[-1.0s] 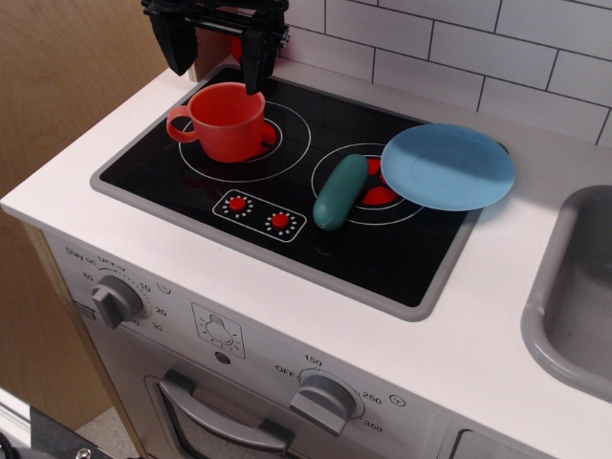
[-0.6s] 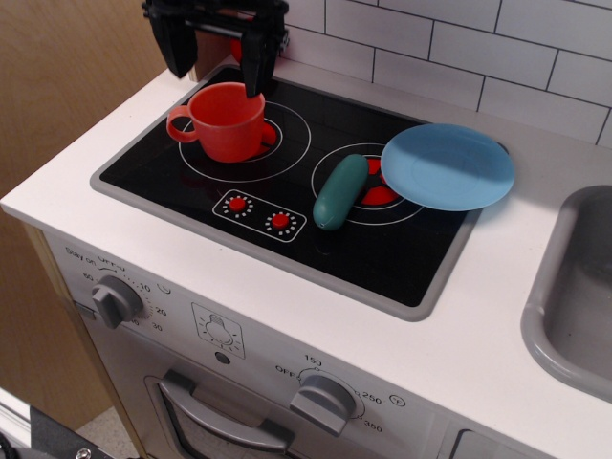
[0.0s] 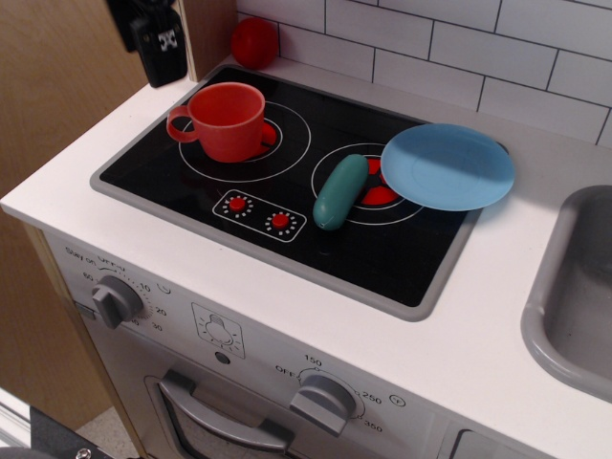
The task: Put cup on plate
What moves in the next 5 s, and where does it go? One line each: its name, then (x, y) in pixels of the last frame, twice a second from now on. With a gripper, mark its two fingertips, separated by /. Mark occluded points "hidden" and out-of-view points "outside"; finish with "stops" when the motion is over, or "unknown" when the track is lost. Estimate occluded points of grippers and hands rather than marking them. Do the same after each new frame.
red cup: (222, 121) (222, 121) (222, 121) (224, 120) (235, 115) (285, 89) (333, 70) (393, 90) (435, 126) (431, 148) (432, 147)
black gripper: (133, 51)/(166, 84) (152, 86)/(165, 116) (166, 117)/(175, 139) (178, 140)/(184, 156) (185, 134)/(193, 146) (230, 117)/(243, 127) (270, 106)/(285, 114) (323, 122)/(339, 134) (362, 156)/(382, 170) (361, 154)/(393, 176) (347, 143)/(395, 179)

